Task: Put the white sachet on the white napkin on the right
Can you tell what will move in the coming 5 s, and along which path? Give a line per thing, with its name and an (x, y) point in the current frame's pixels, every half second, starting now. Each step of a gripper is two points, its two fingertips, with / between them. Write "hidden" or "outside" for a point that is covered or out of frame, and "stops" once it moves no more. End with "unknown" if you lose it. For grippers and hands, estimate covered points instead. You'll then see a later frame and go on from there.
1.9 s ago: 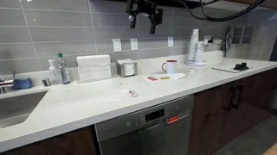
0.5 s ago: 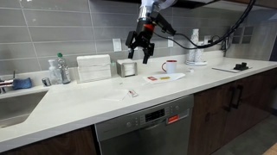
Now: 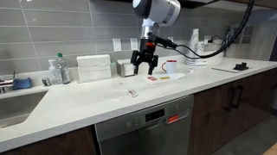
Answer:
gripper: (150, 75)/(137, 74) (152, 74)/(138, 75) (153, 78)/(138, 82) (148, 86)/(133, 91) (142, 90)/(129, 94) (138, 93)/(133, 95) (138, 92)/(137, 92) (141, 87)/(137, 88) (141, 85)/(131, 90) (142, 89)/(130, 94) (142, 92)/(131, 96)

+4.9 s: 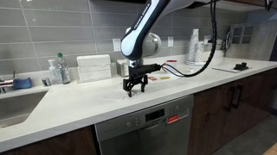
white sachet: (135, 92) (135, 93) (138, 86) (141, 79) (150, 70) (161, 60) (166, 60) (169, 66) (169, 72) (170, 74) (170, 75)
gripper: (142, 92)/(131, 96) (139, 93)/(132, 96) (135, 94)/(134, 94) (140, 84)/(139, 84) (159, 62)/(158, 62) (165, 57)/(165, 58) (166, 59)/(166, 59) (170, 66)/(170, 66) (172, 71)/(172, 71) stops

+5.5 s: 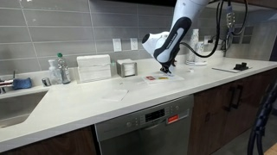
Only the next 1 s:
gripper: (174, 66)/(170, 73) (169, 63)/(162, 70) (165, 60)/(156, 64)

